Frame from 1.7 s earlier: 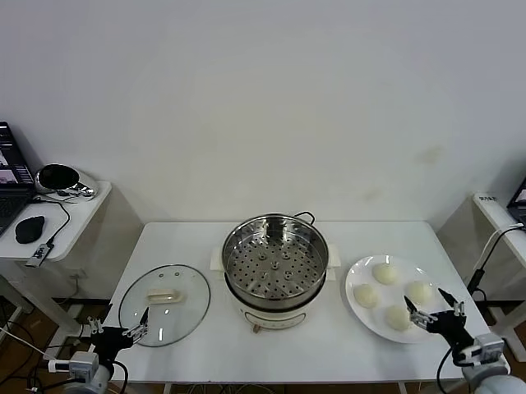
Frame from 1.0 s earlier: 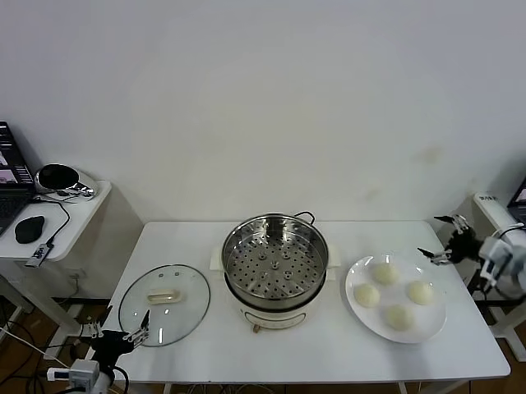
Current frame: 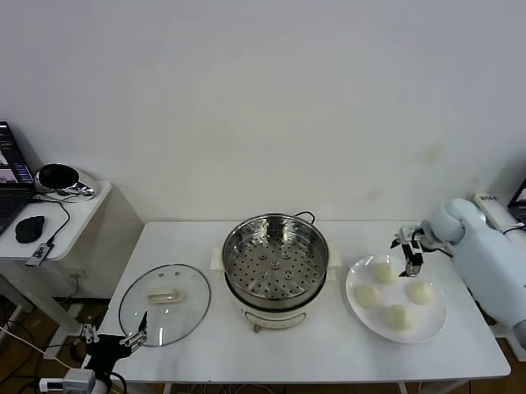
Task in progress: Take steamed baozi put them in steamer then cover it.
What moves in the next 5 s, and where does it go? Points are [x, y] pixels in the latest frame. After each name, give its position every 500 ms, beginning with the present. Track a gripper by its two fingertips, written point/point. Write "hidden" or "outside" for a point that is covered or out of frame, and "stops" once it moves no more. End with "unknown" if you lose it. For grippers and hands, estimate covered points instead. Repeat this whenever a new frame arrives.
white baozi: [385, 273] [385, 273] [385, 273] [383, 272] [379, 249] [353, 231] [314, 226] [275, 221] [271, 233] [274, 240] [274, 242]
robot's left gripper: [111, 305]/[149, 309] [113, 307]/[151, 311] [115, 308]/[152, 312] [114, 309]/[151, 313] [113, 306]/[151, 310] [100, 303]/[140, 306] [97, 306]/[137, 308] [95, 306]/[136, 308] [97, 308]/[138, 309] [99, 309]/[140, 310] [102, 307]/[142, 309]
robot's right gripper: [389, 253]/[396, 280] [384, 258]/[391, 283] [382, 259]/[388, 284] [382, 263]/[386, 279] [375, 230]/[379, 246] [319, 190]/[327, 207] [272, 207]/[290, 218] [263, 223]/[282, 229] [262, 236]/[280, 241] [259, 238]/[283, 246] [260, 226]/[288, 238]

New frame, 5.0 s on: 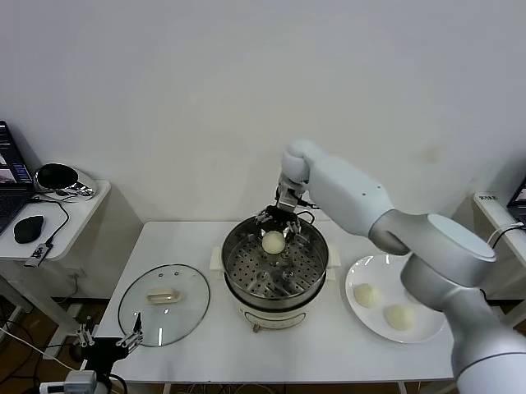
white baozi: [367, 295] [367, 295] [367, 295] [367, 295] [367, 295] [367, 295] [366, 295] [365, 295] [365, 293] [366, 265] [324, 233]
robot's left gripper: [102, 307]/[142, 309] [105, 304]/[145, 306] [116, 301]/[154, 305] [116, 307]/[154, 311] [117, 309]/[155, 313] [117, 311]/[155, 314] [118, 312]/[155, 316] [118, 313]/[155, 317] [119, 313]/[156, 317] [121, 308]/[157, 313] [111, 301]/[150, 305]
robot's right gripper: [260, 226]/[288, 238] [299, 198]/[318, 224] [366, 222]/[374, 252] [376, 255]/[383, 284] [368, 274]/[374, 303] [362, 281]/[369, 308] [363, 278]/[369, 306] [363, 281]/[369, 307] [367, 284]/[370, 300] [361, 246]/[365, 264] [310, 220]/[314, 238]

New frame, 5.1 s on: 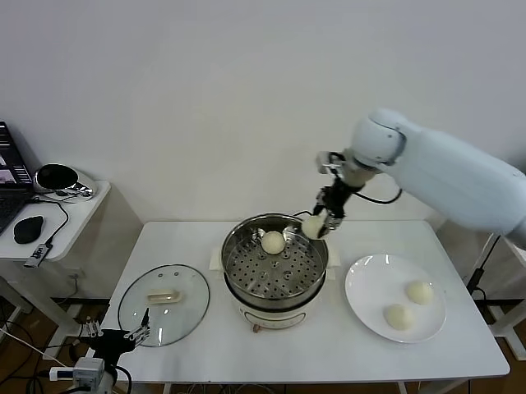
white baozi: [314, 227] [266, 241] [246, 259] [245, 262] stops
robot's left gripper: [111, 301]/[150, 305] [111, 299]/[150, 303] [112, 298]/[151, 301] [114, 298]/[153, 301] [116, 300]/[155, 304] [118, 304]/[156, 308] [118, 308]/[156, 312] [117, 312]/[156, 315] stops
robot's right gripper: [298, 221]/[303, 239] [257, 240]/[262, 257] [244, 254]/[248, 270] [243, 246]/[250, 273] [295, 224]/[304, 253] [364, 242]/[375, 273] [386, 275]/[398, 306] [395, 293]/[406, 323] [398, 302]/[408, 332] [396, 303]/[406, 333] [399, 306]/[405, 323]

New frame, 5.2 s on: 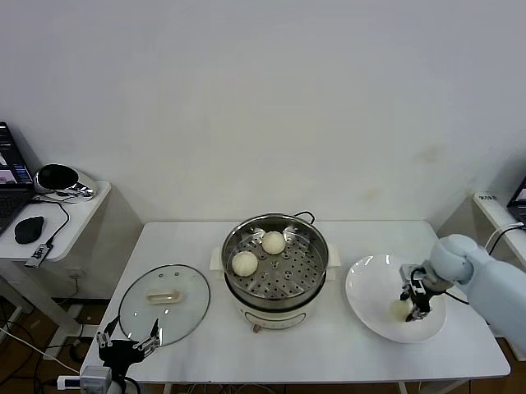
white baozi: [402, 310] [377, 256] [325, 238] [283, 244] [274, 267] [276, 281] stops
robot's left gripper: [122, 312]/[159, 316] [114, 304]/[153, 306] [107, 303]/[147, 304] [104, 302]/[145, 301] [103, 302]/[144, 301] [105, 302]/[145, 301] [105, 302]/[145, 302] [105, 299]/[146, 299] [113, 300]/[153, 301] [116, 303]/[156, 305] [116, 307]/[155, 309]
robot's right gripper: [401, 297]/[406, 314] [369, 240]/[375, 257] [302, 219]/[317, 233] [267, 249]/[287, 253] [264, 271]/[284, 271] [266, 287]/[286, 285] [259, 281]/[292, 280] [285, 232]/[317, 247] [363, 219]/[379, 248] [402, 249]/[410, 278] [412, 268]/[418, 296]

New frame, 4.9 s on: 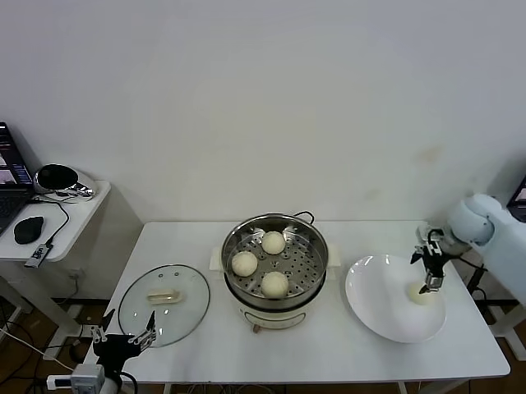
white baozi: [420, 292] [420, 292] [420, 292] [420, 292] [405, 273] [390, 254] [364, 243] [323, 245] [299, 251] [300, 257] [300, 261]
robot's left gripper: [116, 306]/[156, 308] [116, 309]/[155, 311] [117, 310]/[156, 312] [118, 310]/[156, 312] [119, 310]/[157, 312] [116, 305]/[155, 308] [111, 298]/[150, 301] [109, 294]/[148, 296] stops
robot's right gripper: [412, 266]/[418, 294] [412, 271]/[418, 298] [413, 276]/[419, 303] [415, 278]/[420, 305] [419, 279]/[423, 297] [404, 254]/[408, 272] [346, 227]/[350, 246] [308, 233]/[312, 251] [298, 245]/[302, 263] [299, 252]/[303, 270] [302, 240]/[307, 268]

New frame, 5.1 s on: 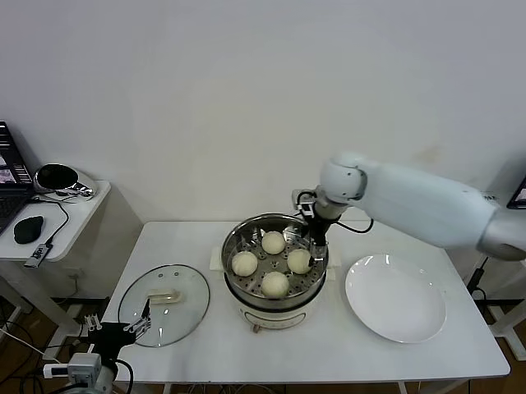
robot's left gripper: [110, 294]/[150, 296] [112, 292]/[152, 292] [115, 289]/[155, 289] [117, 278]/[156, 282] [139, 269]/[166, 288] [161, 277]/[173, 299] [154, 279]/[161, 300] [151, 273]/[157, 294] [149, 266]/[156, 286] [152, 263]/[159, 283] [155, 269]/[160, 283]
robot's right gripper: [302, 237]/[308, 265] [315, 190]/[309, 222] [372, 166]/[347, 188] [425, 220]/[395, 224] [426, 278]/[397, 276] [421, 297]/[392, 294] [419, 300]/[390, 297] [418, 303]/[389, 300] [418, 306]/[388, 303] stops

